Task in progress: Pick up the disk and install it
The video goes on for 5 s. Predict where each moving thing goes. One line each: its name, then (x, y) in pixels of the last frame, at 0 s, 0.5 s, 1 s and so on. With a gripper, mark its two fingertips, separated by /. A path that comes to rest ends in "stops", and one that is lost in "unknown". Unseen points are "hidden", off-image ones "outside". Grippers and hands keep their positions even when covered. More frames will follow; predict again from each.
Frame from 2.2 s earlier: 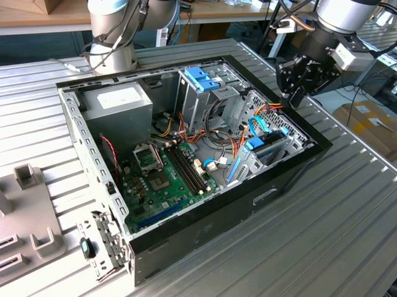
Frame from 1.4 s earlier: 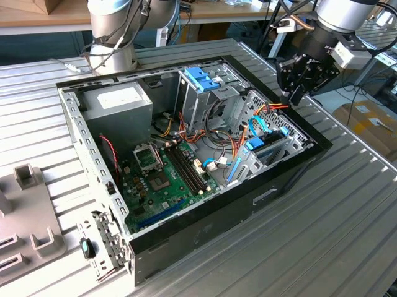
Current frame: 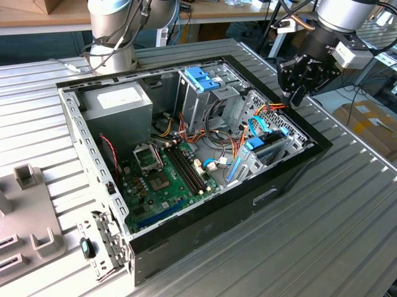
gripper: (285, 102)/(295, 101) (286, 102)/(295, 101) (287, 102)/(294, 102) (287, 102)/(294, 102) (287, 102)/(294, 102) (289, 102)/(292, 102) (289, 101)/(292, 101) (290, 99)/(293, 99) (291, 99)/(293, 99) (287, 100)/(289, 100) (283, 102)/(285, 102)

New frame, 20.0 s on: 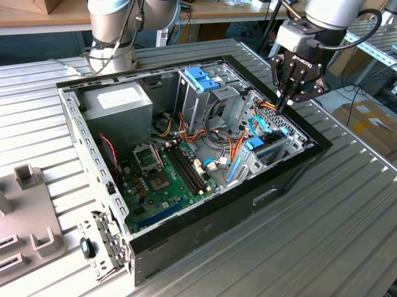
black power cable connector: (279, 110) (280, 112) (280, 114) (280, 117) (280, 118) (280, 119) (280, 120) (279, 121) (278, 123) stops
gripper: (281, 107)/(283, 109) (283, 109)/(285, 111) (285, 111)/(287, 113) (284, 114)/(286, 116) (284, 115)/(286, 117) (283, 116)/(286, 118) (283, 116)/(285, 119) (283, 118)/(285, 120) (282, 120)/(285, 122) stops

